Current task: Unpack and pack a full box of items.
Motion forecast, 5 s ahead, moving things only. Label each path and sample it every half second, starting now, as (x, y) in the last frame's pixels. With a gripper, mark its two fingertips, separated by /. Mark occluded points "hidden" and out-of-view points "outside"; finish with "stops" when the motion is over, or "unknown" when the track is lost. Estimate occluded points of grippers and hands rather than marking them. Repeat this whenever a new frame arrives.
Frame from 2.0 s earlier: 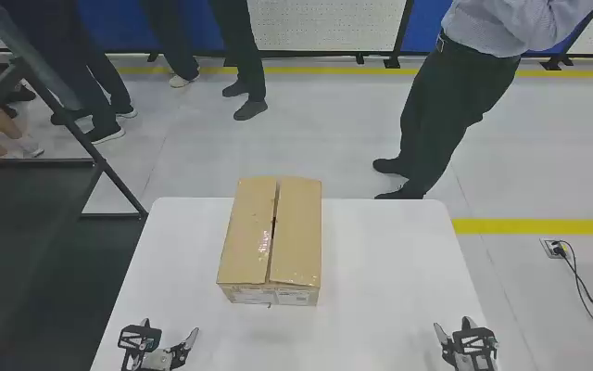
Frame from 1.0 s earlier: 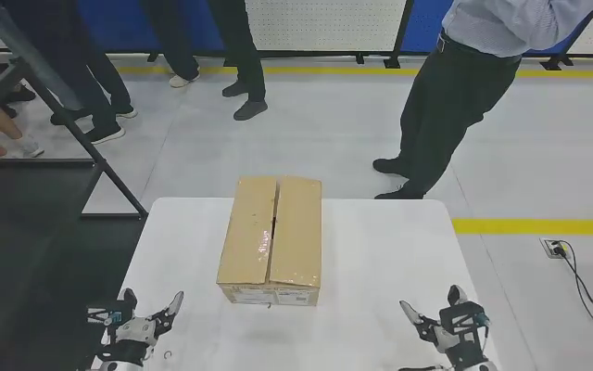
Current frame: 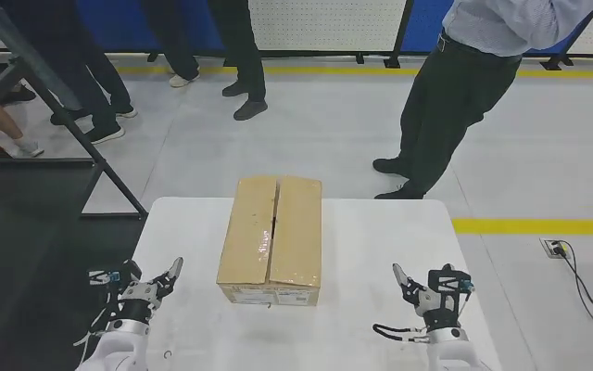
cardboard box: (272, 242) (272, 242) (279, 244) (287, 251) (287, 251) (287, 251) (287, 251) (287, 250) (286, 260) (288, 273) (287, 285)
robot's left gripper: (128, 264)/(184, 260) (154, 258)/(207, 257) (187, 264)/(237, 277) (207, 269)/(256, 289) (141, 263)/(192, 256) (143, 263)/(194, 257) (140, 261)/(191, 254) (138, 261)/(188, 253) (138, 260)/(188, 252) (134, 259)/(185, 250) (139, 257)/(191, 250)
robot's right gripper: (391, 265)/(449, 267) (389, 264)/(445, 268) (386, 267)/(441, 269) (363, 281)/(417, 264) (334, 297)/(388, 260) (319, 304)/(365, 262) (310, 285)/(336, 255) (315, 266)/(317, 264) (320, 273)/(320, 272) (330, 285)/(331, 284) (332, 299)/(332, 298)

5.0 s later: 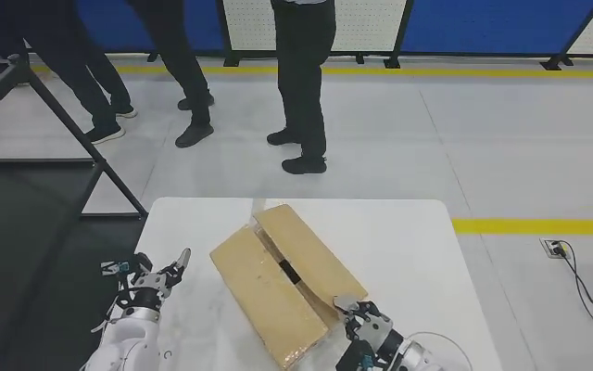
cardboard box: (287, 285) (287, 287) (287, 287) (296, 290) (303, 291) (308, 294) (311, 298) stops
robot's left gripper: (139, 257)/(191, 250) (152, 249)/(204, 248) (167, 244)/(217, 250) (177, 250)/(225, 264) (184, 261)/(231, 279) (192, 268)/(238, 291) (198, 278)/(241, 307) (190, 272)/(235, 298) (202, 267)/(245, 295) (208, 269)/(249, 297) (210, 271)/(251, 300)
robot's right gripper: (332, 299)/(332, 298) (331, 307)/(338, 296) (349, 335)/(387, 286) (362, 322)/(404, 282) (369, 303)/(419, 272) (383, 294)/(433, 264) (385, 282)/(434, 251) (397, 294)/(449, 265) outside/(438, 327) (377, 357)/(422, 314) (375, 350)/(421, 307)

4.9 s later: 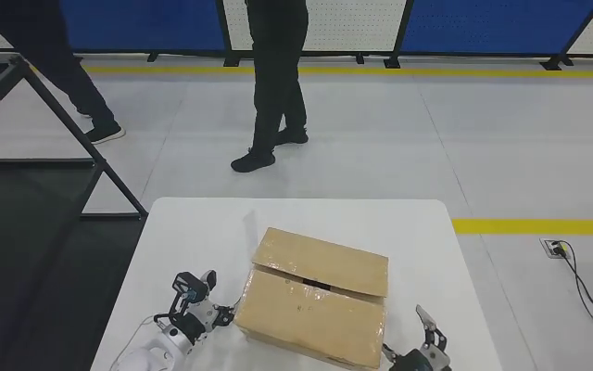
cardboard box: (314, 299) (318, 300) (320, 299) (320, 293) (321, 288) stops
robot's left gripper: (210, 272)/(251, 301) (217, 270)/(258, 298) (215, 268)/(255, 297) (213, 271)/(253, 299) (219, 272)/(259, 302) (163, 257)/(216, 266) (166, 258)/(218, 269) (180, 253)/(230, 272) (192, 247)/(239, 271) (195, 235)/(241, 259) (208, 228)/(247, 256)
robot's right gripper: (375, 346)/(422, 305) (374, 369)/(417, 321) outside/(415, 332) (365, 356)/(411, 310) (368, 344)/(415, 301) (389, 334)/(446, 300) (392, 332)/(449, 298) (398, 326)/(452, 293) (385, 331)/(435, 295) (402, 325)/(463, 300) (400, 325)/(461, 299)

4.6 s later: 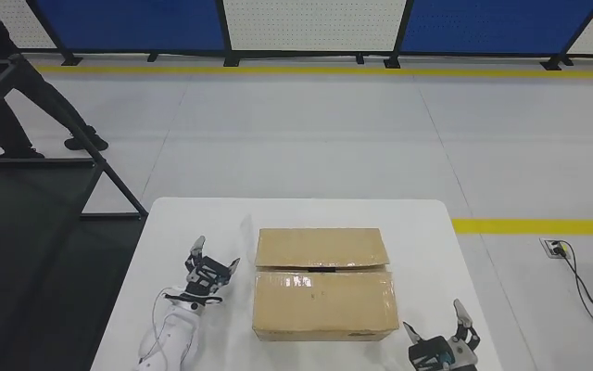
robot's left gripper: (196, 235)/(240, 260) (210, 225)/(248, 254) (213, 213)/(253, 239) (192, 214)/(240, 230) (159, 237)/(214, 240) (132, 255)/(190, 246) (104, 264)/(166, 251) (88, 285)/(150, 268) (64, 303)/(127, 282) (36, 318)/(105, 289) (137, 273)/(194, 280)
robot's right gripper: (402, 325)/(463, 299) (401, 326)/(461, 300) (401, 330)/(462, 304) (398, 326)/(458, 301) (392, 317)/(450, 289) (385, 309)/(440, 279) (381, 305)/(433, 273) (375, 300)/(427, 266) (371, 295)/(420, 261) stops

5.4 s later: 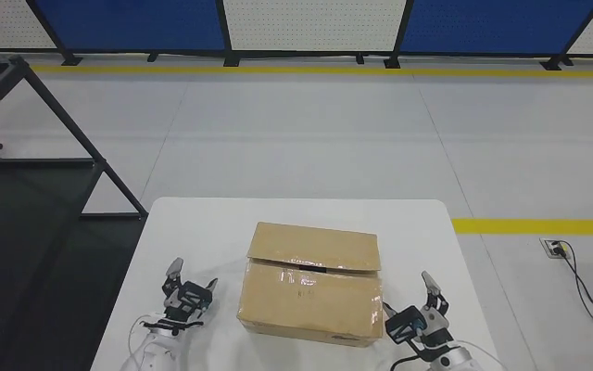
robot's left gripper: (173, 257)/(218, 280) (185, 242)/(224, 267) (142, 234)/(191, 250) (108, 254)/(163, 264) (71, 271)/(134, 271) (56, 276)/(122, 273) (51, 268)/(125, 261) (123, 251)/(183, 277) (125, 247)/(186, 276) (140, 246)/(188, 287) (178, 257)/(210, 296)
robot's right gripper: (378, 303)/(429, 270) (382, 307)/(434, 275) (384, 309)/(437, 277) (378, 303)/(429, 270) (373, 300)/(423, 265) (374, 302)/(423, 268) (373, 302)/(421, 264) (386, 296)/(436, 253) (397, 292)/(448, 245) (402, 304)/(418, 251) (400, 286)/(403, 256)

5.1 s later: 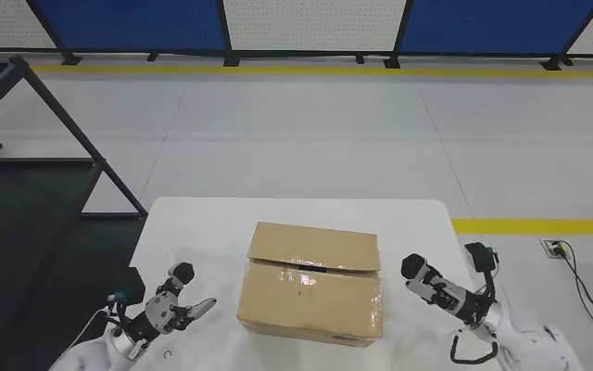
cardboard box: (313, 285) (313, 285) (313, 285) (312, 289) (309, 301) stops
robot's left gripper: (186, 263)/(214, 304) (189, 265)/(213, 304) (189, 265)/(213, 304) (189, 265)/(213, 304) (189, 265)/(213, 304) (189, 265)/(213, 304) (189, 265)/(213, 304) (189, 265)/(213, 304) (195, 273)/(219, 310) (227, 285)/(241, 322) (240, 299)/(248, 338)
robot's right gripper: (408, 285)/(404, 260) (400, 295)/(388, 279) (400, 308)/(374, 286) (410, 365)/(369, 325) outside/(364, 360) outside/(365, 361) outside/(365, 353) (418, 346)/(392, 327) (444, 302)/(409, 292) (455, 274)/(412, 273) (426, 264)/(395, 276)

